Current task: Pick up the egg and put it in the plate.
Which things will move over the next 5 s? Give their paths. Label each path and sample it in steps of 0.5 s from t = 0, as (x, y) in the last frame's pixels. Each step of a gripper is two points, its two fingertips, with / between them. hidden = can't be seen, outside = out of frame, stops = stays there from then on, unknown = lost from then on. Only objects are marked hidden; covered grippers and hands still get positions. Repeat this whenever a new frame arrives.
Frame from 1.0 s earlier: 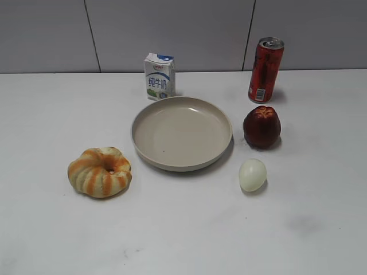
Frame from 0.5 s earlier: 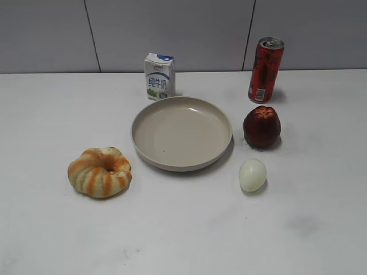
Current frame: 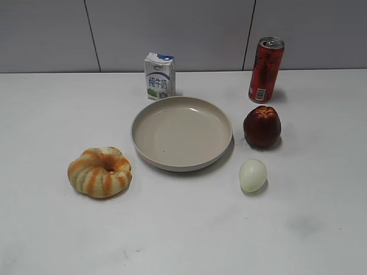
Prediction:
pale white egg: (253, 175) (253, 175) (253, 175) (253, 175) (253, 175) (247, 171) (212, 138) (192, 122) (190, 129) (188, 136) (188, 136)
robot's right gripper: outside outside (349, 126)/outside (247, 154)/(284, 153) (237, 178)/(267, 179) (241, 179)/(266, 179) (201, 118)/(225, 120) (177, 130)/(198, 130) (175, 137)/(204, 135) (201, 81)/(235, 71) (287, 101)/(328, 84)

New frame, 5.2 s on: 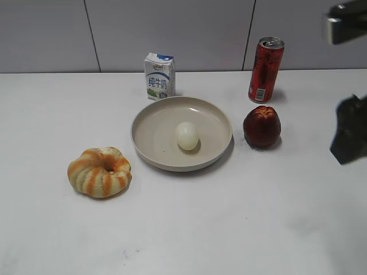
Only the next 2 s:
robot's right gripper: (338, 150)/outside outside outside outside outside

